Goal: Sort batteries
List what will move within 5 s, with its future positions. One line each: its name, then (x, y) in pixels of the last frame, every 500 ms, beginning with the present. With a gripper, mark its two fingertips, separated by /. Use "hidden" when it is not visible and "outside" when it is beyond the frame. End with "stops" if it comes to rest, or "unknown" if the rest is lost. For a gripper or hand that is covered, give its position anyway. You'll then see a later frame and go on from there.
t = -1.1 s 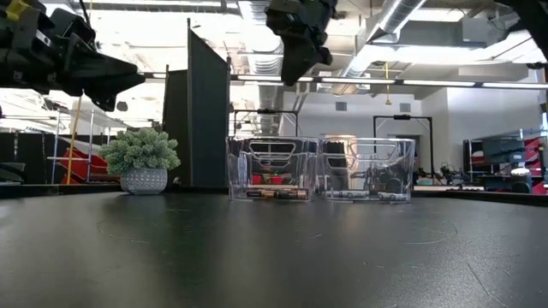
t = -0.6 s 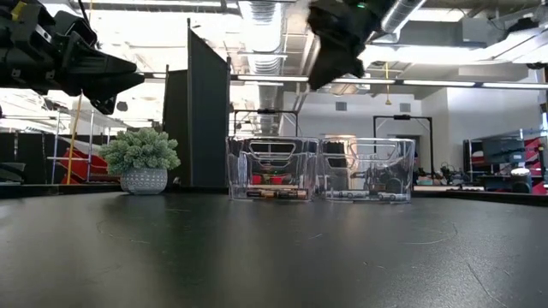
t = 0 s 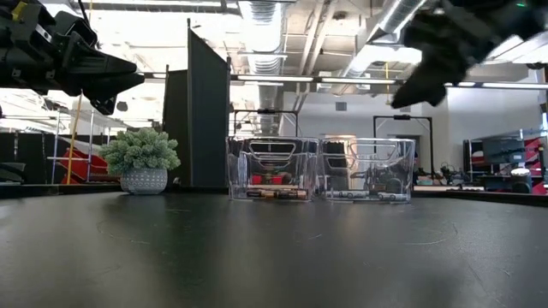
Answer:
right gripper: (394, 107)/(392, 105) (434, 105)/(436, 108) (441, 75)/(443, 78) (438, 74)/(441, 78) (432, 110)/(434, 114) stops

